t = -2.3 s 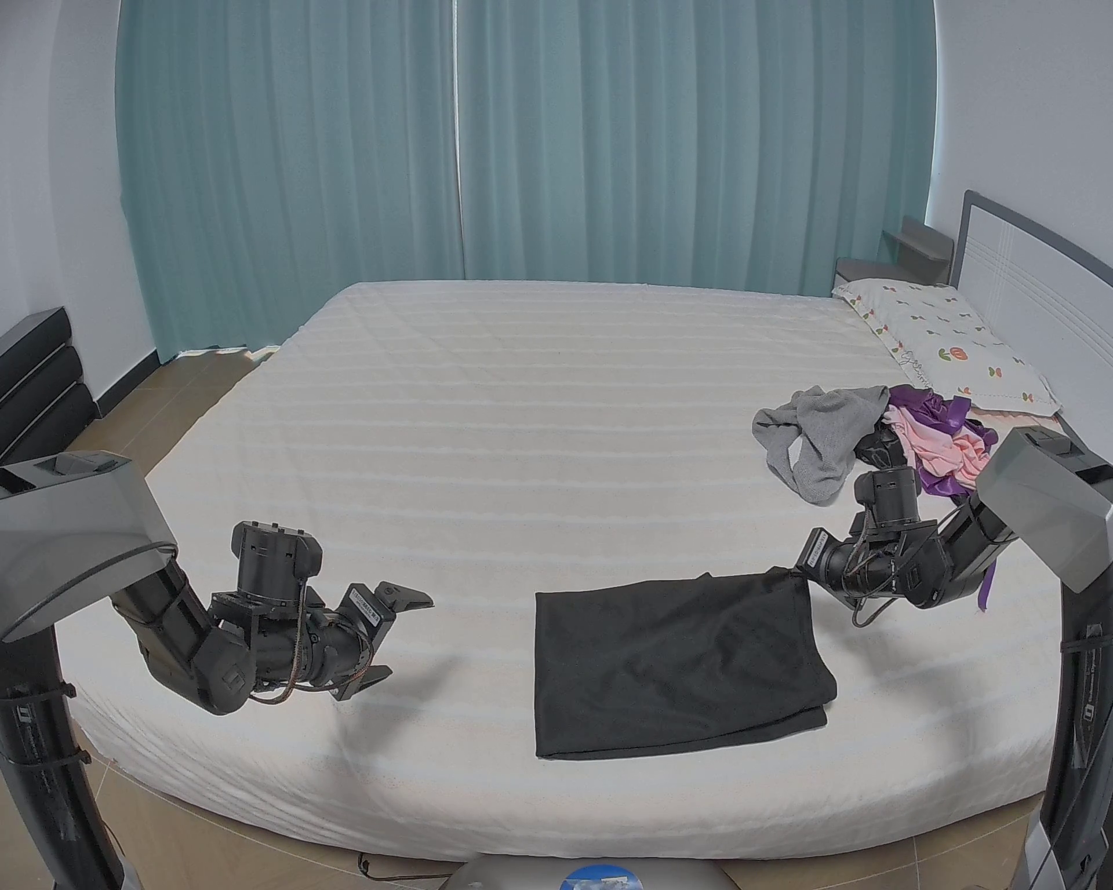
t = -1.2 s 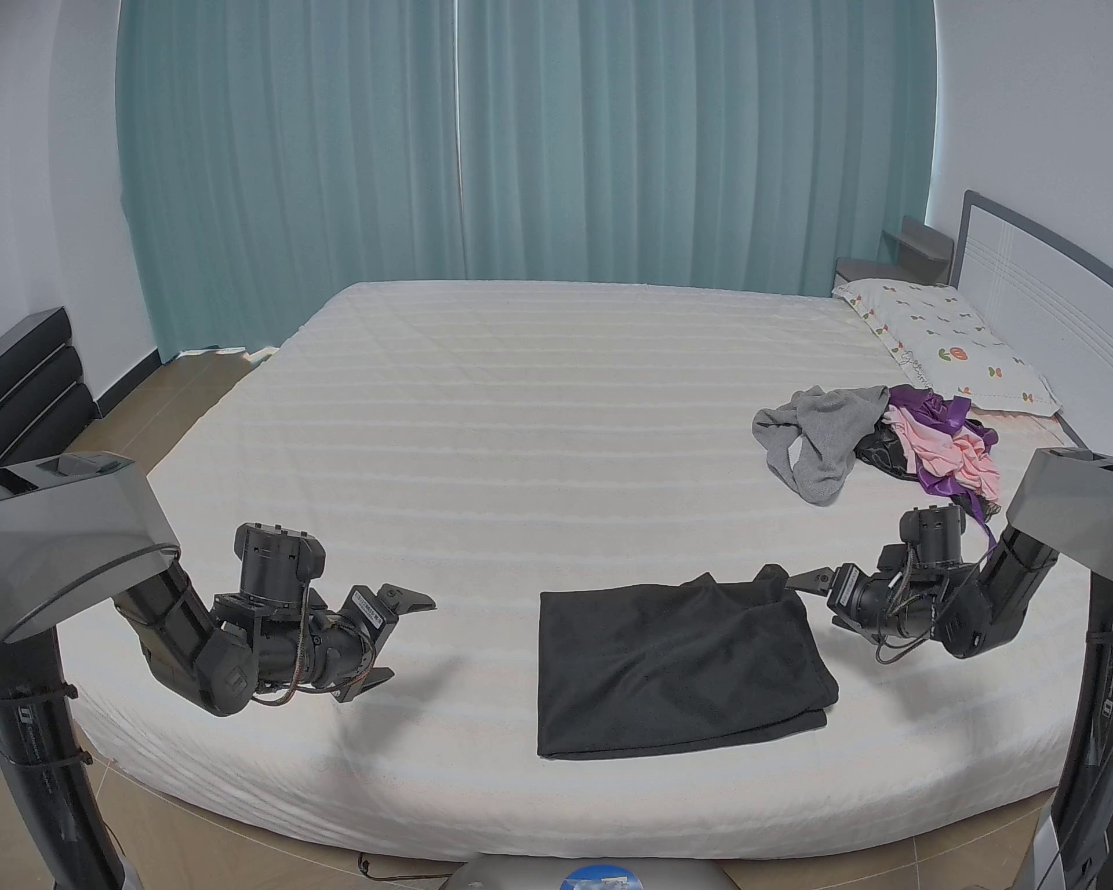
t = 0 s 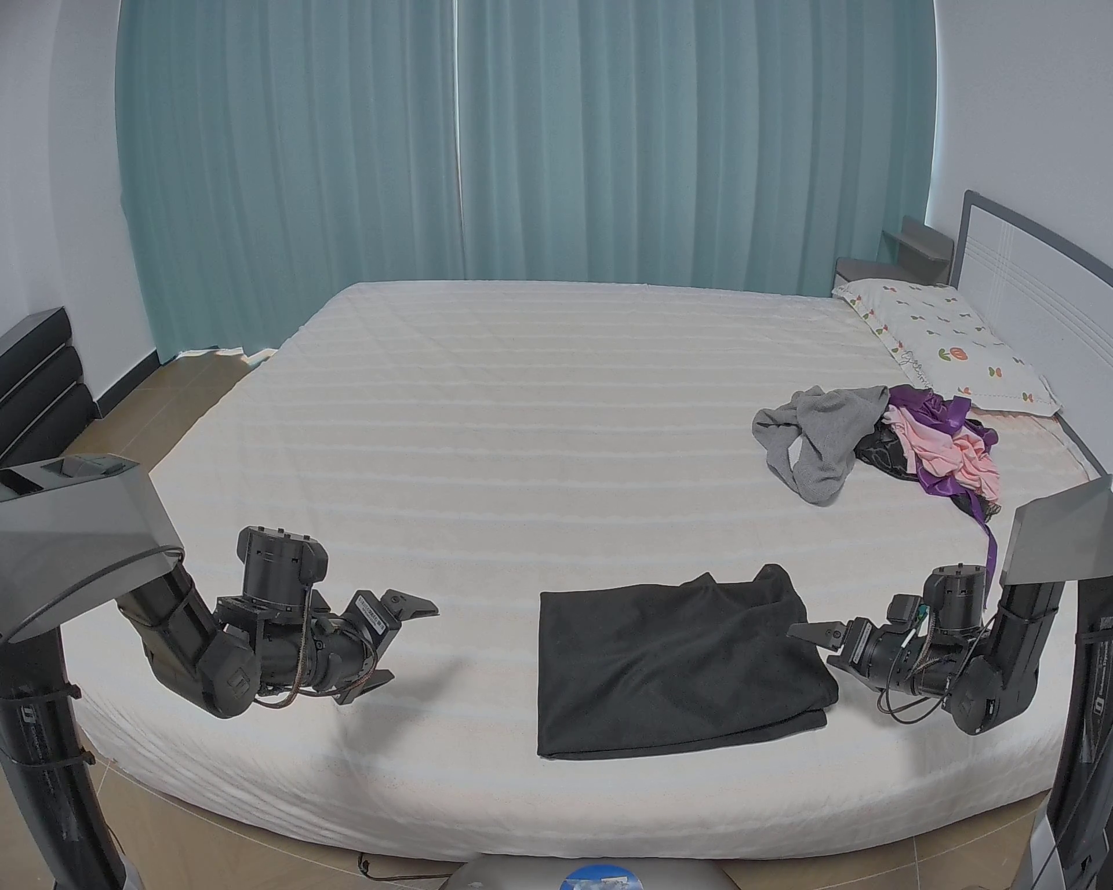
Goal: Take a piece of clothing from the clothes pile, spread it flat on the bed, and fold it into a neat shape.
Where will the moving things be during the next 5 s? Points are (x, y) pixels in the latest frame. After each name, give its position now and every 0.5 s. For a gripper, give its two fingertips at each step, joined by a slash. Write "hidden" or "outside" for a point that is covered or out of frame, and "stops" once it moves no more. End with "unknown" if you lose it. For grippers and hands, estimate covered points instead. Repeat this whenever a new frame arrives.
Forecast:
black folded garment: (682, 666) (682, 666) (683, 666) (685, 667) (686, 668) (687, 669) (687, 669) (687, 669) (687, 669) (675, 670) (637, 674)
robot's right gripper: (792, 627)/(830, 656) (807, 663)/(817, 670) (824, 668)/(827, 670) (831, 681)/(833, 682) (812, 669)/(845, 681) (790, 570)/(830, 599) (764, 553)/(798, 591) (791, 570)/(793, 573) (797, 569)/(802, 577) (784, 544)/(814, 589) (782, 544)/(811, 589)

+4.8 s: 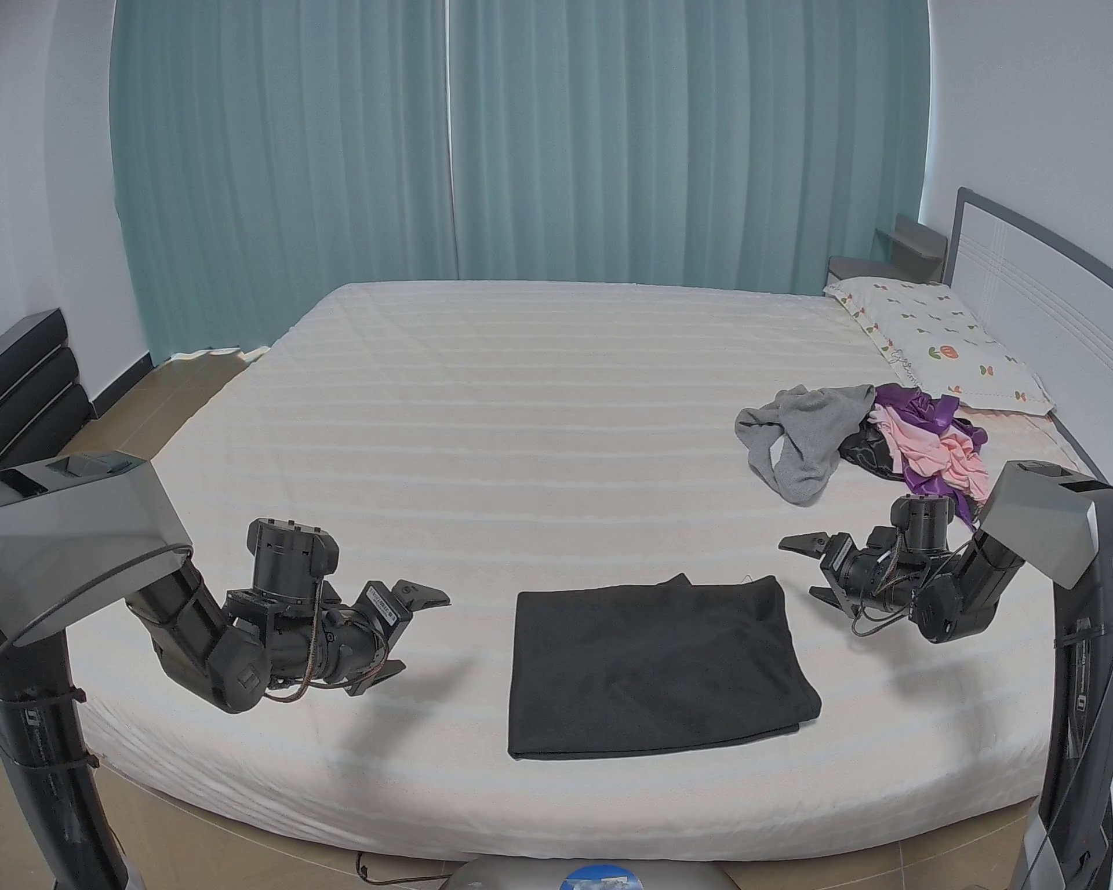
black folded garment: (657, 671) (607, 680) (606, 696) stops
robot's left gripper: (403, 665)/(446, 603) (401, 658)/(445, 596) (407, 637)/(460, 589) (448, 632)/(504, 591) (476, 621)/(481, 617) (470, 622)/(473, 620) (470, 623)/(473, 621) (470, 622)/(473, 620) (470, 622)/(473, 620) (470, 622)/(473, 620) (451, 635)/(493, 607)
robot's right gripper: (784, 541)/(813, 587) (774, 551)/(804, 596) (749, 568)/(783, 611) (734, 575)/(770, 617) (731, 579)/(767, 620) (728, 596)/(750, 617) (740, 601)/(742, 603) (716, 585)/(755, 622) (721, 604)/(729, 612) (729, 598)/(732, 601) (723, 594)/(741, 612)

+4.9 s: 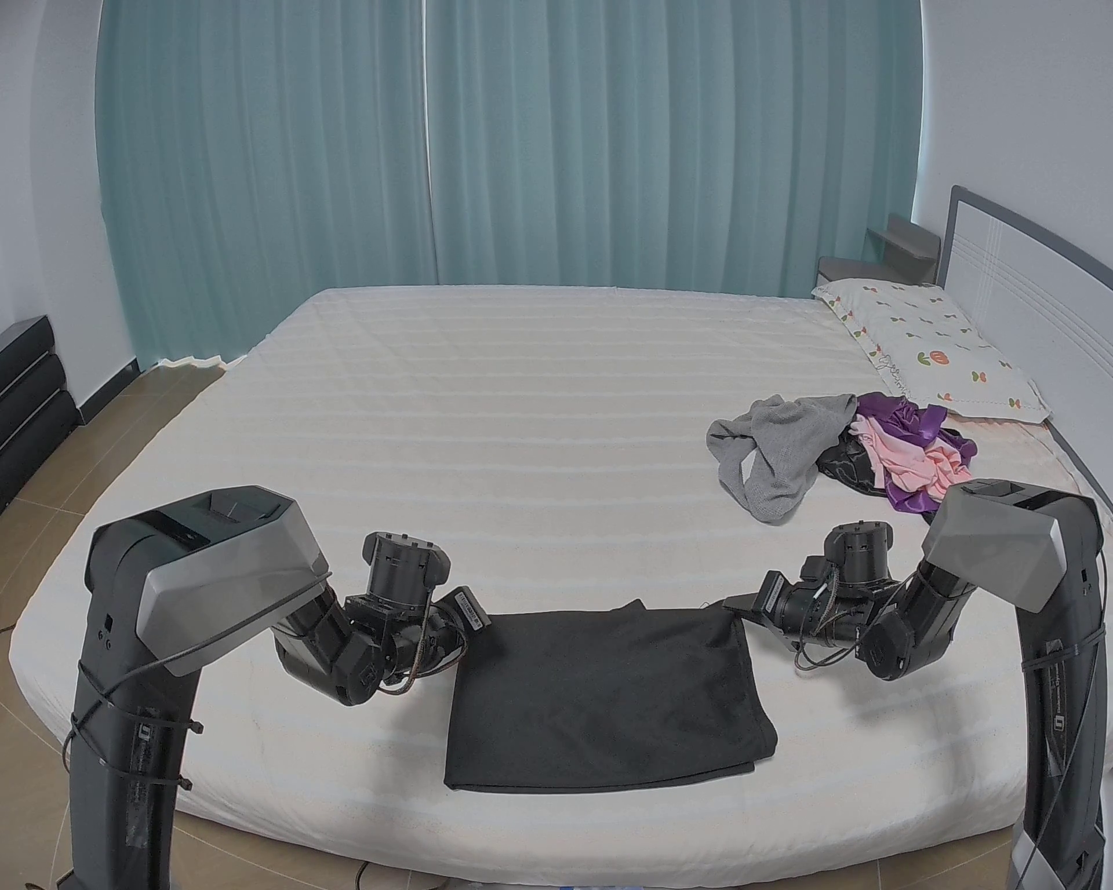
black folded garment: (607, 699) (606, 698) (604, 676) (603, 661) stops
robot's left gripper: (462, 628)/(481, 616) (437, 650)/(493, 605) (431, 654)/(486, 607) (431, 651)/(486, 604) (427, 646)/(481, 599) (426, 642)/(480, 593) (440, 640)/(499, 602) (454, 650)/(516, 619) (482, 637)/(488, 634) stops
robot's right gripper: (728, 598)/(735, 605) (724, 593)/(762, 631) (742, 643)/(782, 679) (728, 671)/(769, 696) (753, 690)/(756, 692) (736, 684)/(777, 706) (745, 635)/(785, 671) stops

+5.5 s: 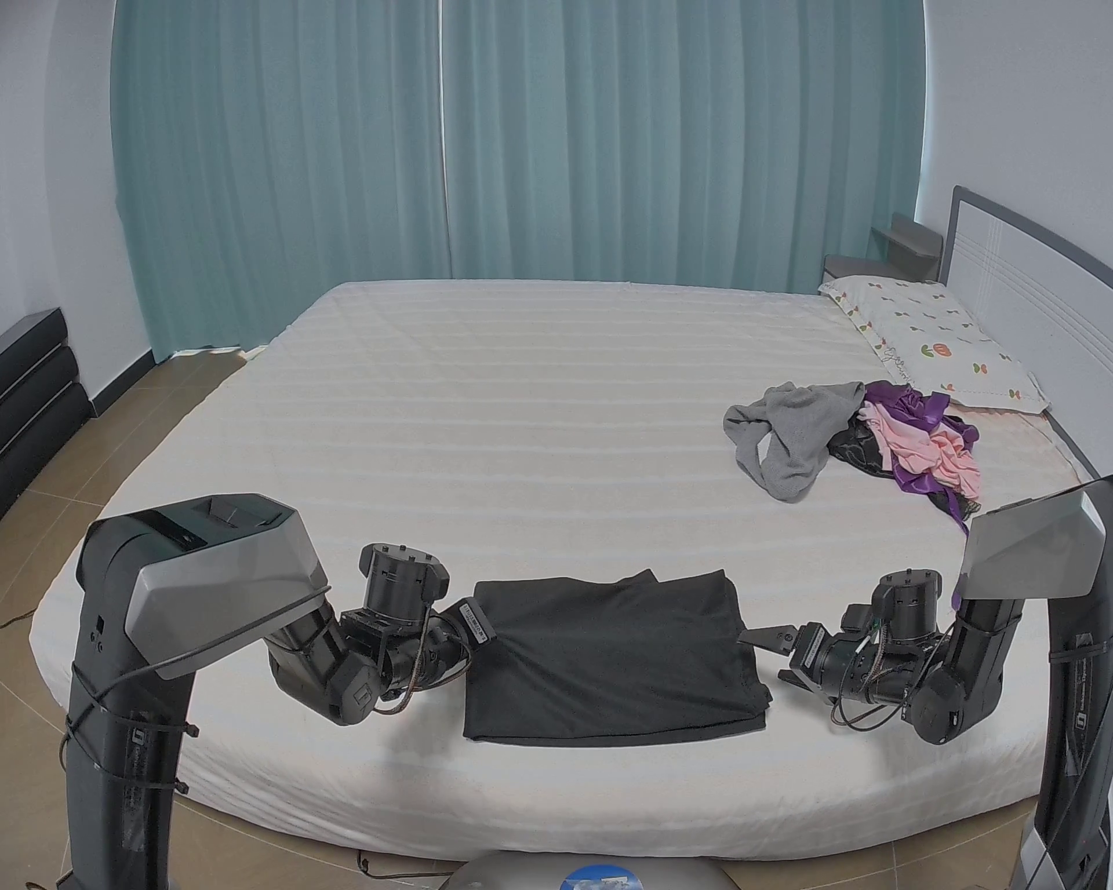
robot's left gripper: (474, 630)/(479, 628) (469, 628)/(474, 625) (464, 629)/(469, 626) (461, 625)/(465, 622) (462, 627)/(466, 624) (461, 637)/(470, 632) (437, 654)/(495, 611) (429, 653)/(485, 606) (381, 634)/(436, 580) (280, 567)/(338, 504) (105, 559)/(169, 525)
robot's right gripper: (743, 633)/(781, 670) (744, 627)/(780, 666) (744, 626)/(780, 665) (743, 627)/(779, 665) (743, 627)/(779, 666) (742, 628)/(779, 666) (743, 628)/(779, 666) (743, 628)/(779, 667) (757, 620)/(796, 659) (857, 568)/(902, 594) (967, 591)/(1009, 594)

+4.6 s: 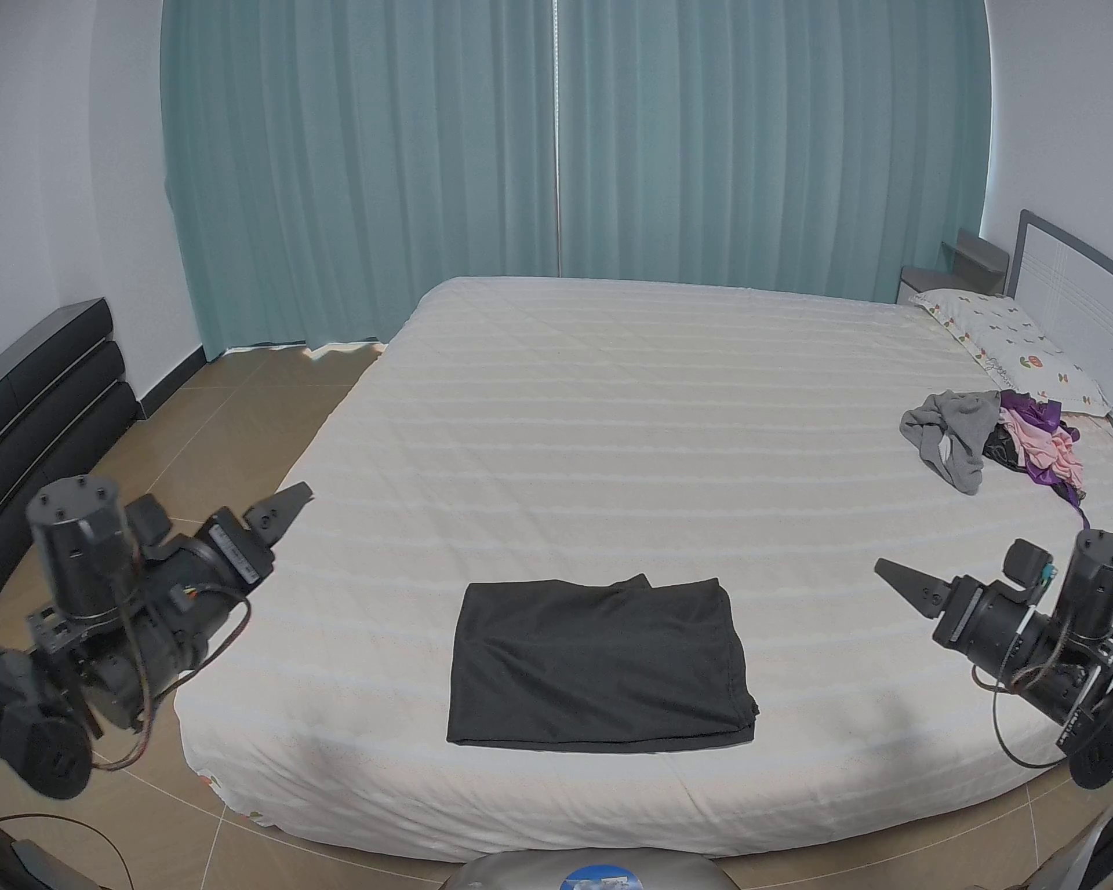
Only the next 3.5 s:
robot's left gripper: (242, 553)/(303, 494) (79, 570)/(141, 542) outside/(41, 634) outside/(8, 696) outside/(42, 713) (20, 718)/(98, 755) (39, 731)/(113, 768) (56, 741)/(135, 787)
robot's right gripper: (883, 561)/(928, 582) (981, 615)/(1023, 612) (1035, 744)/(1078, 711) (1105, 715)/outside outside (1063, 730)/outside (1056, 737)/(1112, 702) (1045, 749)/(1104, 711)

